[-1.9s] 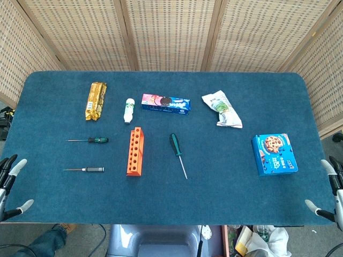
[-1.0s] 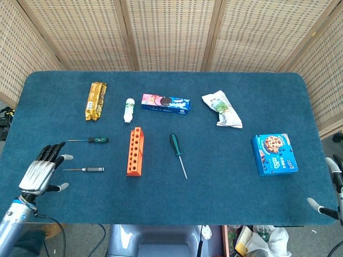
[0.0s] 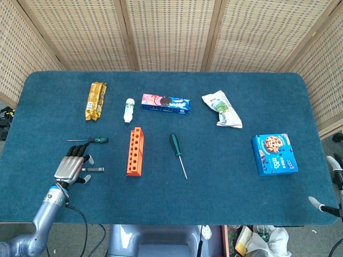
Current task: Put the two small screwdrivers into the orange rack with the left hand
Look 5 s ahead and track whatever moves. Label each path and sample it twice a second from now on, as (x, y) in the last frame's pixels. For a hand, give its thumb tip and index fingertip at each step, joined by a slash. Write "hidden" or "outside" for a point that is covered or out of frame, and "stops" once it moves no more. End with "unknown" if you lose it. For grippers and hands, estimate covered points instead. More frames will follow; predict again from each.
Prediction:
small silver screwdriver: (87, 170) (87, 170) (87, 170) (87, 170) (88, 167) (91, 161) (105, 153) (125, 153) (133, 155) stops
left hand: (89, 176)/(92, 163) (95, 175)/(98, 163) (96, 173)/(98, 164) (98, 173)/(99, 165) (98, 170)/(99, 164) (99, 164)/(100, 157) (109, 156)/(109, 149) (125, 157)/(126, 149) (134, 159)/(135, 151) stops

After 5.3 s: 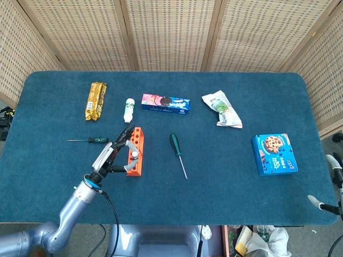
small silver screwdriver: (135, 156) (135, 159) (135, 162) (133, 162) stops
left hand: (137, 160)/(137, 152) (136, 163)/(135, 154) (136, 165)/(135, 157) (134, 165)/(138, 155) (131, 167)/(134, 145) (119, 160)/(121, 131) (102, 148)/(104, 122) (91, 139)/(91, 124) (94, 142)/(95, 132) (100, 144)/(102, 134) (102, 144)/(103, 134)

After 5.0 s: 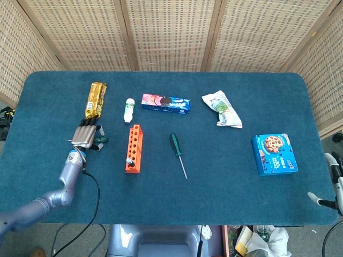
small green screwdriver: (91, 140) (91, 140) (91, 139) (93, 134) (98, 128) (114, 129) (129, 129) (131, 127) (129, 126) (132, 127) (133, 128)
left hand: (102, 144)/(103, 134) (102, 144)/(103, 136) (101, 142)/(102, 134) (102, 136)/(103, 128) (104, 130)/(106, 120) (116, 131)/(118, 121) (129, 131)/(130, 121) (131, 130)/(133, 120) (129, 128)/(131, 118) (132, 128)/(135, 119) (133, 129)/(135, 120)

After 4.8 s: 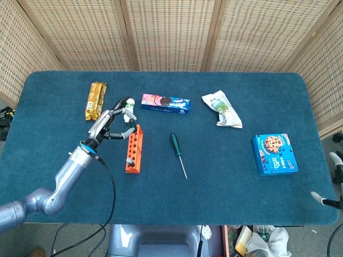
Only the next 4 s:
small green screwdriver: (133, 127) (132, 129) (133, 134) (133, 136) stops
left hand: (133, 128)/(136, 119) (132, 130)/(135, 121) (133, 135)/(135, 126) (134, 137)/(135, 129) (134, 138)/(135, 129) (134, 138)/(136, 129) (132, 138)/(135, 123) (120, 142)/(117, 111) (72, 150)/(62, 110)

